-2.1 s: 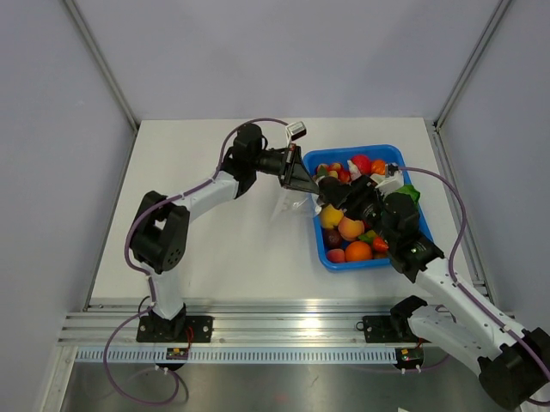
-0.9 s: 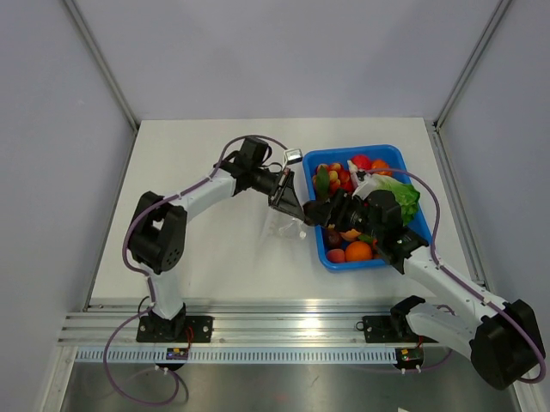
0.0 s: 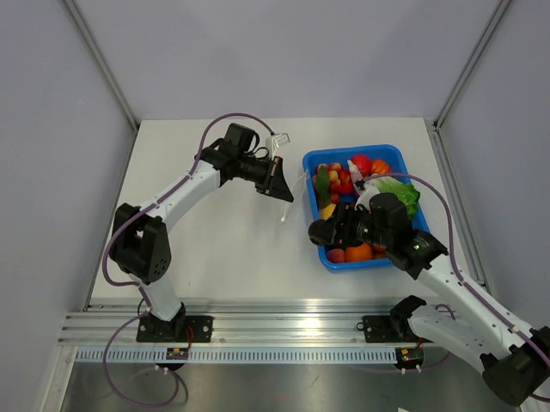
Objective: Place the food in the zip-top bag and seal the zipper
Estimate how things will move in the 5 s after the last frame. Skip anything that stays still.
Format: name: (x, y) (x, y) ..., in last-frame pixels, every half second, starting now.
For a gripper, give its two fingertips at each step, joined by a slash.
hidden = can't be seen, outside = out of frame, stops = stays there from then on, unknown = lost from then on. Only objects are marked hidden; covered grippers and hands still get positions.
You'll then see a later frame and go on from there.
clear zip-top bag: (293, 197) (284, 200) (283, 201) (279, 204) (273, 210) (268, 211) (271, 209) (283, 212) (292, 214) (293, 218) (290, 227)
dark purple round fruit: (320, 233) (341, 233) (341, 236) (340, 238) (340, 238) (340, 238) (340, 238) (340, 238) (342, 237) stops
robot's left gripper: (294, 199)/(294, 199) (284, 200)/(284, 200) (284, 200)/(284, 200) (282, 200)/(282, 200) (282, 201)/(282, 201) (283, 202)/(283, 202) (280, 200)/(280, 200) (280, 205)/(280, 205) (279, 206)/(279, 206) (280, 209)/(280, 209) (276, 219)/(276, 219)
robot's right gripper: (314, 232)/(329, 233) (335, 226)/(362, 231) (294, 196)/(294, 196) (283, 199)/(283, 199) (281, 205)/(281, 205) (273, 207)/(273, 207) (276, 205)/(276, 205) (298, 203)/(302, 204) (307, 200)/(311, 200) (308, 202)/(313, 202) (301, 213)/(305, 213)

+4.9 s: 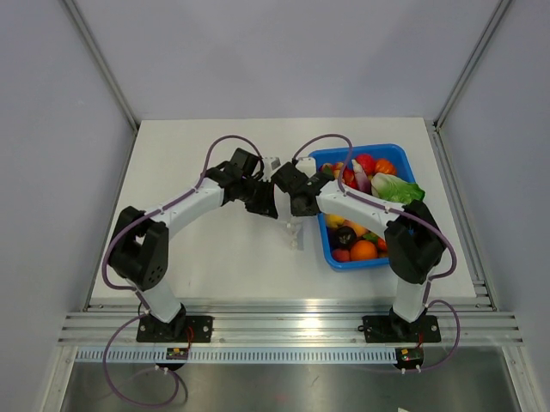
clear zip-top bag: (290, 225) (287, 231) (276, 225) (272, 225) (275, 229) (282, 233) stops
robot's right gripper: (303, 211)/(307, 211) (291, 223)/(295, 223) (278, 214)/(281, 214) (284, 223)/(286, 223) (293, 221)/(296, 221) (295, 224)/(298, 224) (287, 218)/(290, 218) (294, 208)/(299, 208) (344, 224)/(369, 229) (334, 234)/(358, 240) (343, 231)/(362, 236)

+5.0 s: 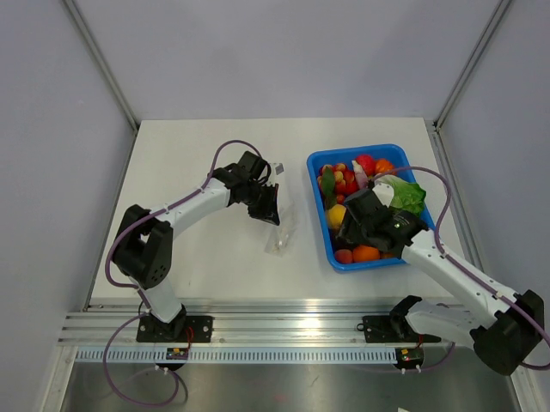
clear zip-top bag: (281, 230) (280, 232) (280, 234) (269, 235) stops
dark purple round fruit: (348, 234) (310, 216) (291, 212) (290, 220) (290, 224) (289, 224) (289, 223) (290, 222) (290, 223) (289, 223) (285, 225)
robot's right gripper: (343, 231)/(362, 236) (306, 200)/(326, 202) (280, 207)/(298, 208) (282, 218)/(301, 219) (281, 221)/(302, 222) (281, 217)/(299, 219) (289, 218)/(300, 220) (290, 214)/(302, 216) (306, 219)/(306, 219) (305, 223)/(305, 223) (297, 220)/(297, 220)

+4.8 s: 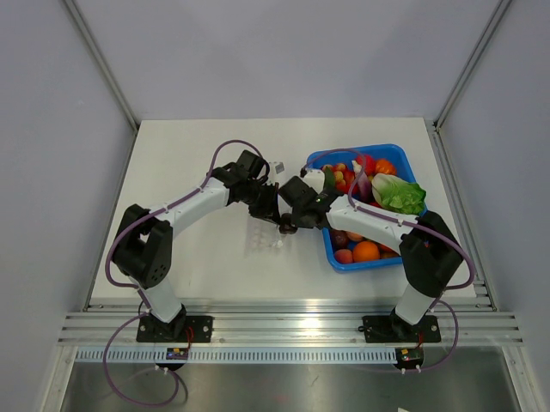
clear zip-top bag: (267, 233) (269, 235) (271, 235) (276, 232) (280, 218) (278, 204) (275, 207) (272, 208) (271, 213) (271, 218) (271, 222)
dark purple round fruit: (288, 224) (282, 227) (280, 228) (282, 226) (280, 219) (276, 211) (273, 215) (269, 217) (269, 221) (271, 225) (273, 228)
robot's left gripper: (281, 222)/(281, 222) (281, 223)/(281, 223) (281, 223)/(281, 223) (279, 216)/(279, 216) (257, 206)/(279, 217) (244, 225)/(264, 239) (260, 215)/(274, 224) (266, 213)/(266, 213) (258, 195)/(259, 196) (263, 208)/(263, 209) (262, 212)/(262, 213)
robot's right gripper: (301, 221)/(301, 221) (291, 220)/(291, 220) (294, 215)/(301, 217) (293, 219)/(301, 220) (289, 205)/(289, 205) (287, 198)/(287, 198) (281, 197)/(281, 197) (282, 202)/(282, 202) (291, 195)/(307, 195) (292, 209)/(302, 186) (277, 222)/(278, 196)

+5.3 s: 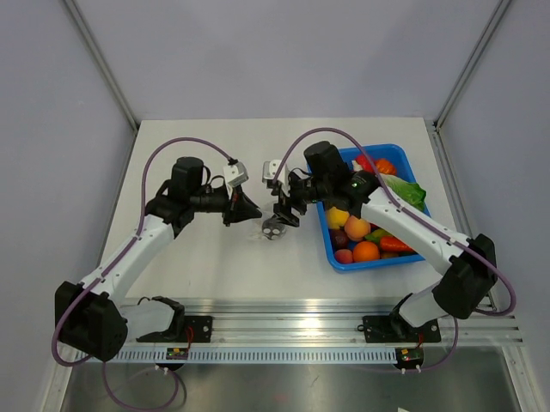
clear zip-top bag: (271, 222) (271, 219) (269, 217) (267, 218) (269, 222) (268, 223) (268, 223) (270, 222) (267, 224) (265, 222) (261, 218)
dark purple round fruit: (273, 228) (273, 223) (269, 220) (268, 220) (268, 223) (266, 226) (266, 225) (264, 225) (261, 227) (260, 224) (259, 221)
robot's left gripper: (262, 212)/(262, 213) (259, 204)/(263, 221) (254, 203)/(259, 216) (259, 203)/(260, 207) (259, 206)/(259, 206) (258, 208)/(258, 208) (258, 207)/(258, 207) (257, 208)/(257, 208) (257, 208)/(257, 208) (249, 200)/(249, 200) (244, 194)/(244, 194)
robot's right gripper: (270, 220)/(272, 195) (266, 206)/(266, 206) (266, 202)/(266, 202) (266, 202)/(266, 202) (265, 208)/(267, 197) (260, 203)/(261, 190) (255, 206)/(255, 198) (252, 203)/(252, 202) (255, 204)/(255, 204) (271, 211)/(271, 211) (292, 220)/(292, 220)

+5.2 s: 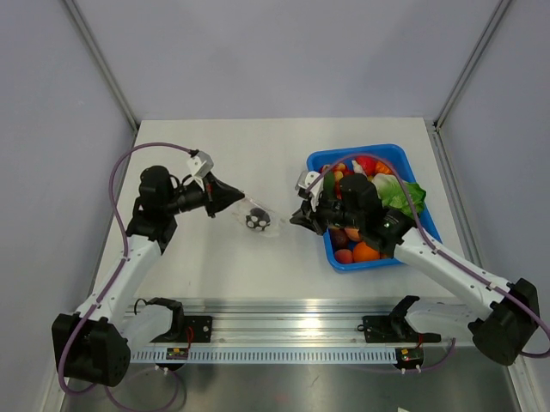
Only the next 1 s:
clear zip-top bag: (259, 216) (263, 228) (259, 236)
robot's left gripper: (244, 192)/(244, 193) (224, 160)/(244, 176) (196, 153)/(223, 157)
robot's right gripper: (292, 217)/(292, 217) (274, 205)/(274, 205) (281, 228)/(299, 204)

